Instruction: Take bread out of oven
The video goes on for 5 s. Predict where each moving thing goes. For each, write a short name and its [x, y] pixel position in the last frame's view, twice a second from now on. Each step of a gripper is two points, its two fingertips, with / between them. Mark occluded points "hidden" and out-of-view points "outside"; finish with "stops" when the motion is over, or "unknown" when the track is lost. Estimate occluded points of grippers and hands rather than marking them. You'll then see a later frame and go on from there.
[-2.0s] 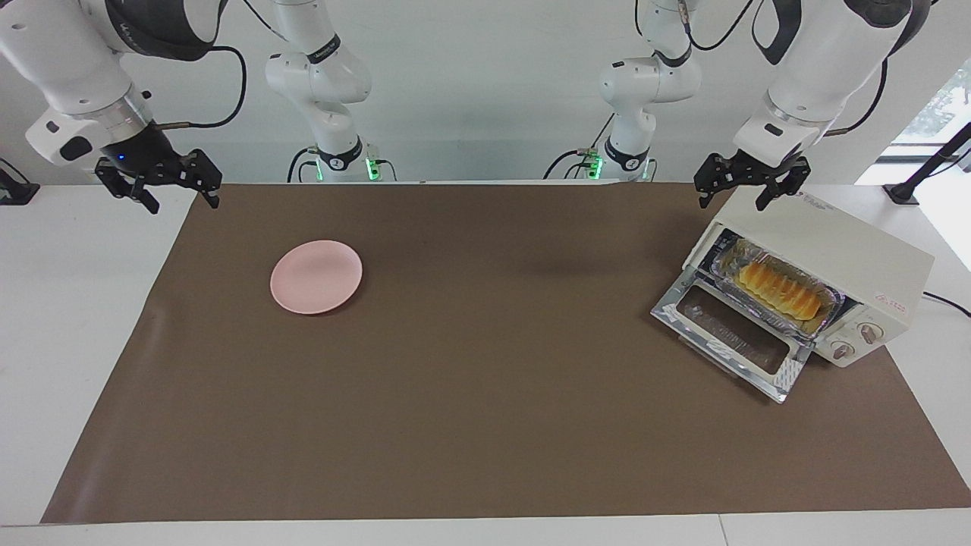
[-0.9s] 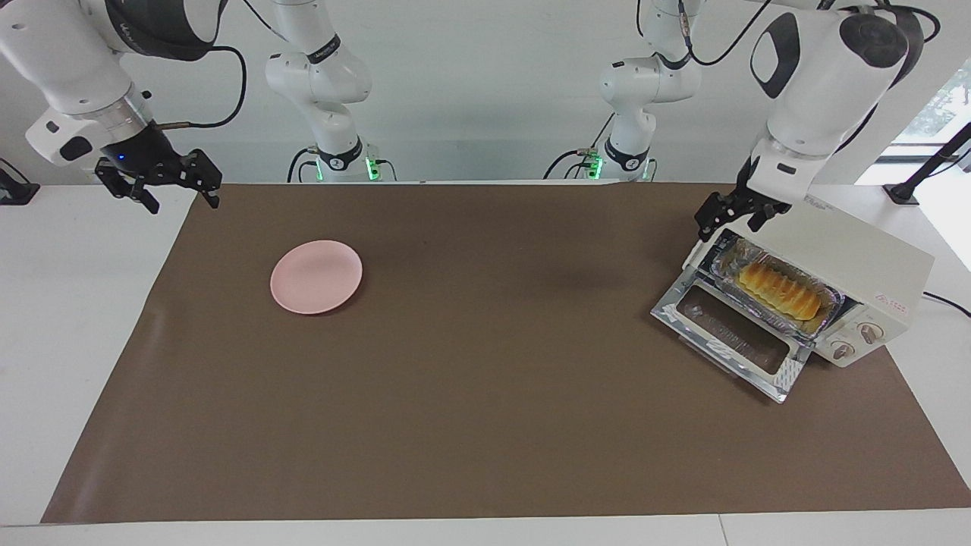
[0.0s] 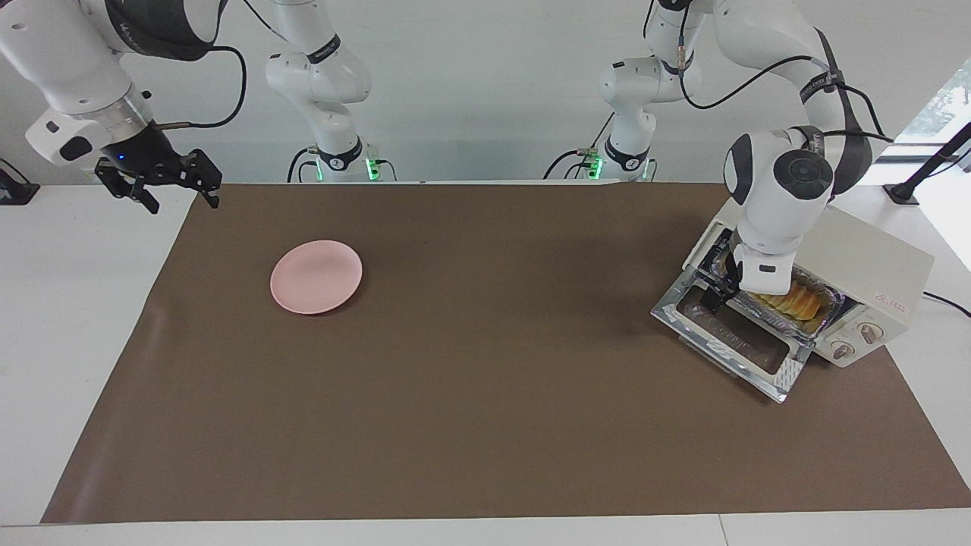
foil tray: [774, 285] [773, 286] [729, 323] [618, 328] [526, 314] [498, 308] stops
yellow ridged bread: [778, 290] [777, 291] [728, 327] [617, 336] [529, 326] [504, 320] stops
robot's left gripper: [717, 308]/[750, 284] [715, 312]/[743, 292] [703, 310]/[704, 310] [570, 302]/[571, 302] [480, 284]/[482, 284] [523, 297]/[564, 293] [688, 229]/[737, 221] [709, 201]/[760, 199] stops
robot's right gripper: [157, 209]/[213, 204] [157, 209]/[213, 204] [157, 209]/[213, 204] [157, 209]/[213, 204] [157, 209]/[213, 204] [159, 208]/[214, 203] [205, 211]/[259, 209] [318, 255]/[365, 263] [397, 280]/[439, 293] [426, 301]/[465, 316] [435, 307]/[475, 320]

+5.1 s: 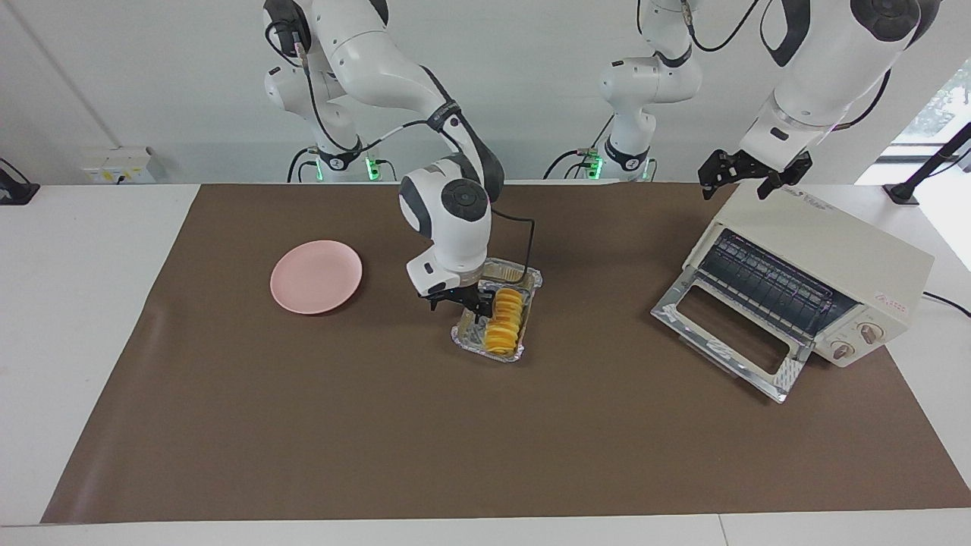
foil tray: [498, 308] [498, 308] [494, 310] [484, 316] [410, 335] [323, 359] [299, 373] [299, 386] stops
yellow ridged bread: [504, 320] [504, 320] [500, 319] [489, 327] [419, 347] [337, 372] [314, 384] [314, 396] stops
robot's right gripper: [435, 309]/[475, 321] [444, 308]/[477, 316] [463, 315]/[464, 316] [452, 316]/[453, 317] [369, 341]/[369, 341] [289, 369]/[290, 369] [266, 387]/[267, 387] [265, 399]/[265, 399] [257, 400]/[282, 399] [246, 382]/[295, 378] [263, 387]/[312, 385]

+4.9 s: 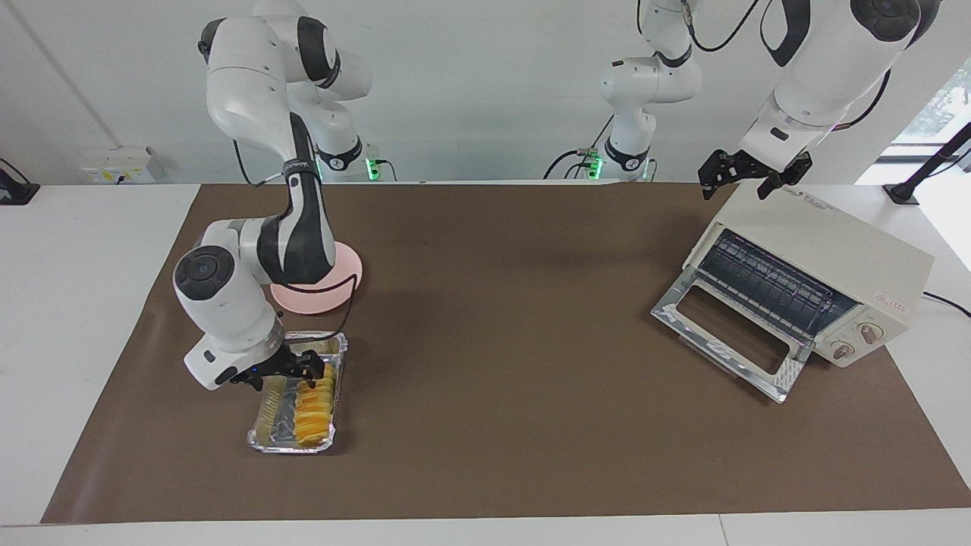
yellow ridged bread: [314, 403] [314, 403] [314, 403] [312, 403] [306, 396] [304, 364] [311, 314] [316, 272] [312, 266] [313, 272] [314, 275]
robot's right gripper: [261, 386]/[310, 384] [272, 394]/[321, 393] [275, 398]/[322, 397] [288, 404]/[320, 404] [300, 397]/[304, 397] [294, 368]/[298, 368] [306, 308]/[310, 308] [317, 265]/[321, 264] [305, 263]/[309, 263] [309, 272]/[313, 272] [292, 268]/[322, 268]

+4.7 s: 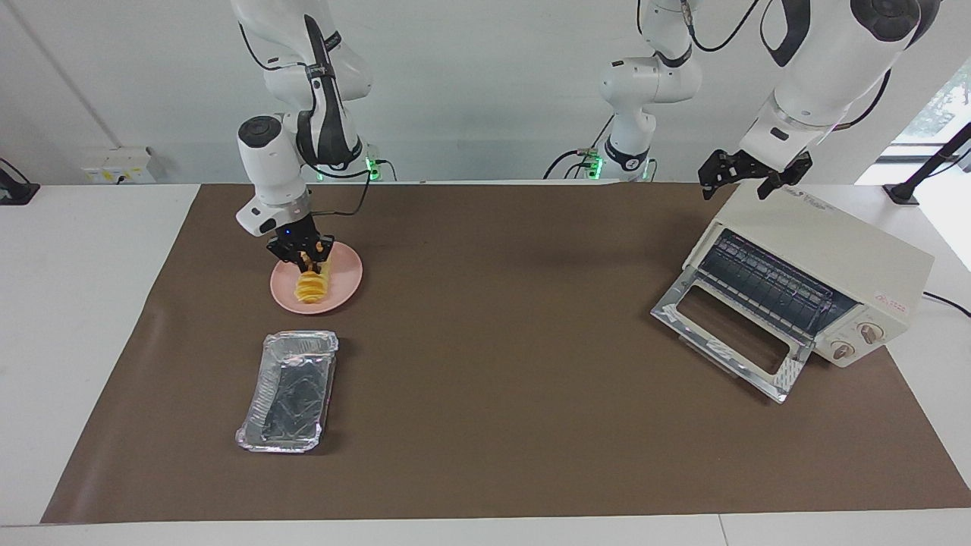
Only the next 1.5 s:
robot's right gripper: [304, 273]/[318, 272] [272, 260]/[315, 260] [230, 237]/[280, 237] [185, 194]/[240, 192]

